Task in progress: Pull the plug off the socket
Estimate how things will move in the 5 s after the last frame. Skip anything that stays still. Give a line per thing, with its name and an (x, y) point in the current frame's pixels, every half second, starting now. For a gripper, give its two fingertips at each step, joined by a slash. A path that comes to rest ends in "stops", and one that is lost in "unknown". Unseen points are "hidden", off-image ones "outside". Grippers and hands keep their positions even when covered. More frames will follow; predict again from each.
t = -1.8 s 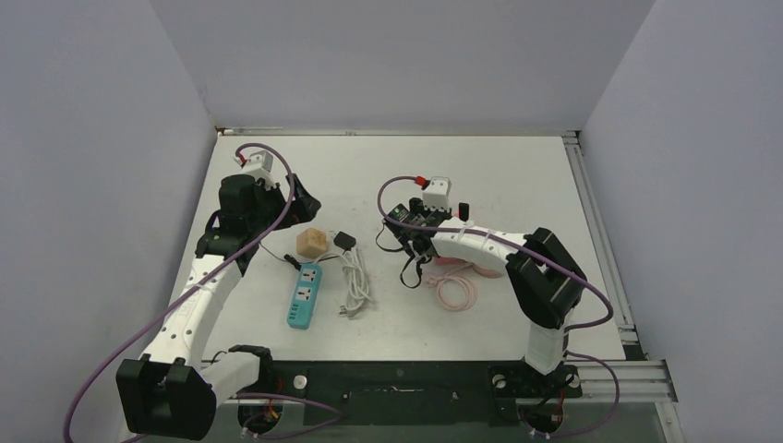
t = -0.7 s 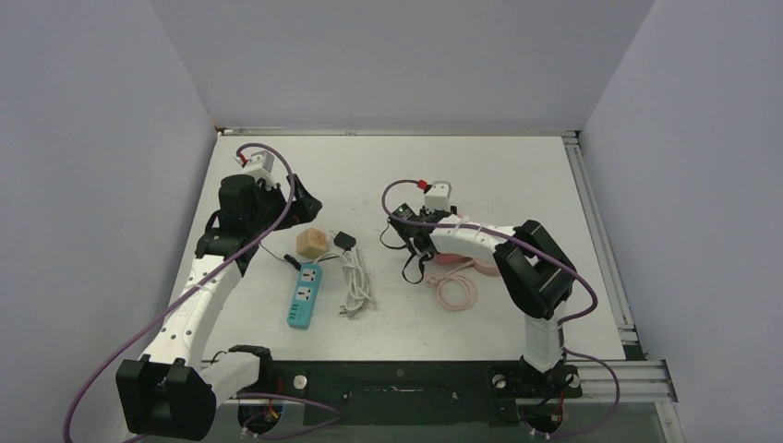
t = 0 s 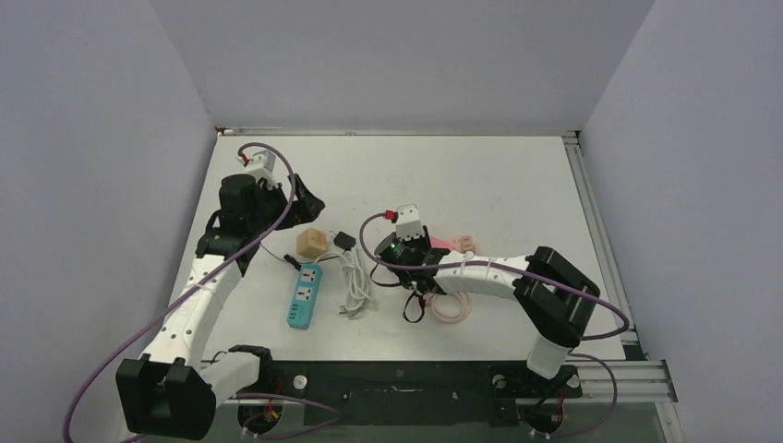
pink triangular socket adapter: (436, 256) (421, 264) (418, 269) stops
round pale pink socket with cord: (465, 256) (456, 263) (453, 267) stops
small pale pink plug: (466, 245) (461, 256) (458, 257) stops
robot's left gripper: (296, 209)/(324, 203) (345, 226)/(369, 224) (381, 257)/(396, 252) (395, 267)/(406, 260) (397, 266)/(407, 258) stops
robot's right gripper: (413, 251)/(421, 249) (408, 264)/(417, 262) stops

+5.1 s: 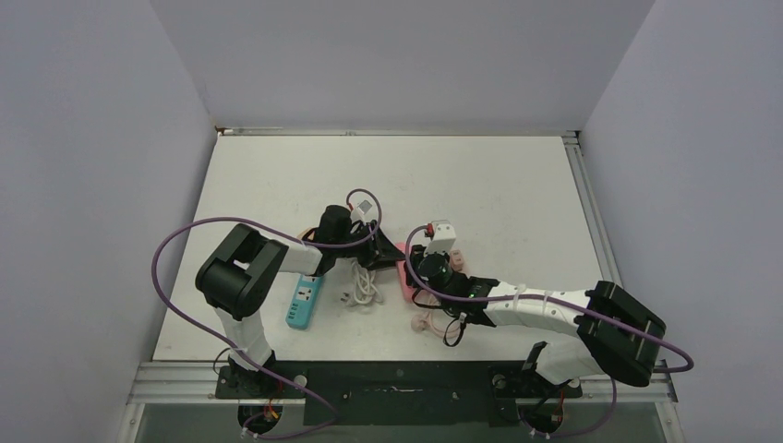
robot's right gripper: (407, 263)/(415, 263) (406, 266)/(414, 265) (406, 267)/(414, 265) (410, 264)/(418, 263) (411, 261)/(419, 260) (411, 264)/(419, 263) (410, 265)/(418, 264) (413, 262)/(421, 261) (412, 266)/(421, 265) (413, 260)/(421, 259) (419, 247)/(427, 247)

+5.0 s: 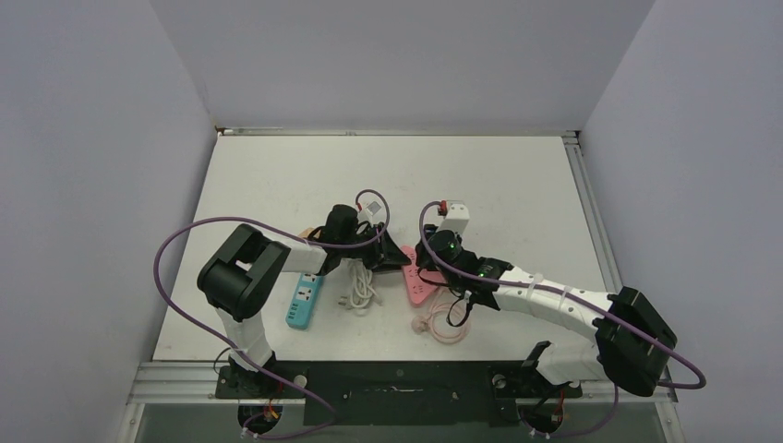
robot's left gripper: (406, 267)/(410, 264) (405, 268)/(410, 265) (405, 268)/(410, 265) (405, 268)/(410, 265) (405, 268)/(410, 265) (404, 269)/(411, 265) (406, 279)/(414, 274) (407, 280)/(416, 274) (412, 282)/(420, 276) stops
robot's right gripper: (418, 247)/(426, 248) (368, 271)/(375, 267) (340, 285)/(347, 280) (327, 288)/(353, 270) (382, 247)/(417, 238) (438, 250)/(470, 254) (451, 256)/(477, 260) (454, 259)/(470, 261) stops

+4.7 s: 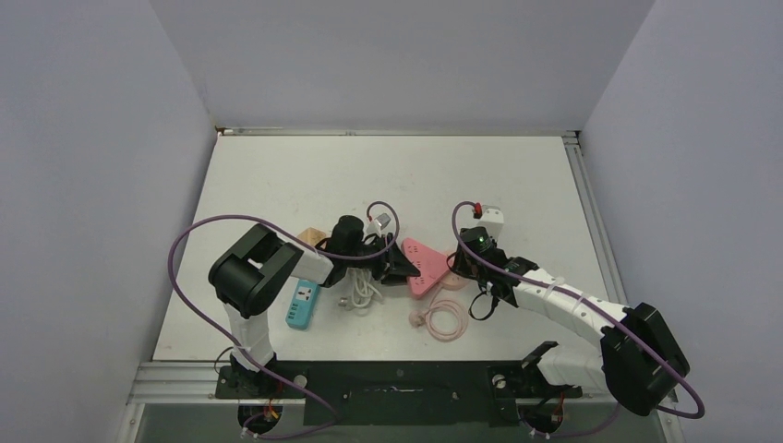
pink triangular socket adapter: (422, 267) (422, 266) (422, 264) (423, 262) (421, 264) (423, 259) (424, 257) (421, 263) (422, 262) (426, 254) (429, 246)
robot's left gripper: (417, 279)/(420, 275) (410, 286)/(418, 280) (412, 280)/(418, 274) (414, 273)/(419, 267) (409, 282)/(415, 276) (411, 281)/(417, 276) (416, 273)/(420, 268) (410, 283)/(417, 278) (412, 282)/(418, 277) (417, 269)/(419, 266) (417, 262)/(419, 259)

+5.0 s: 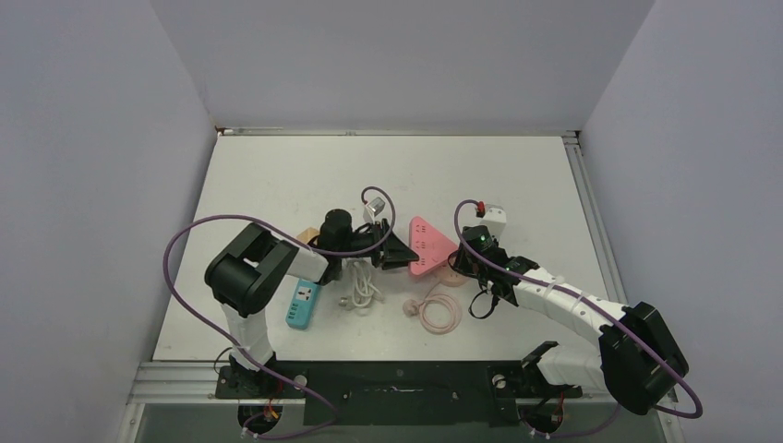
pink triangular socket adapter: (429, 246) (387, 224) (352, 207) (342, 212) (341, 214) (340, 214) (340, 214) (340, 214) (335, 214) stops
round pale pink socket with cord: (450, 267) (450, 267) (450, 267) (450, 267) (450, 267) (451, 267) (451, 267) (449, 268) (437, 265) (421, 264) (415, 264)
robot's left gripper: (417, 261)/(419, 258) (391, 238)/(394, 235) (346, 221)/(350, 217) (339, 225)/(343, 221) (333, 230)/(345, 219) (325, 225)/(344, 213) (326, 218)/(349, 210) (344, 225)/(368, 221) (374, 250)/(395, 245) (397, 270)/(413, 263) (406, 269)/(410, 267)
robot's right gripper: (459, 255)/(467, 256) (459, 255)/(467, 256) (459, 254)/(467, 256) (459, 254)/(467, 256) (459, 254)/(467, 256) (458, 258)/(472, 260) (458, 264)/(472, 265) (457, 262)/(465, 262) (444, 261)/(452, 261) (428, 260)/(436, 260) (424, 259)/(431, 259)

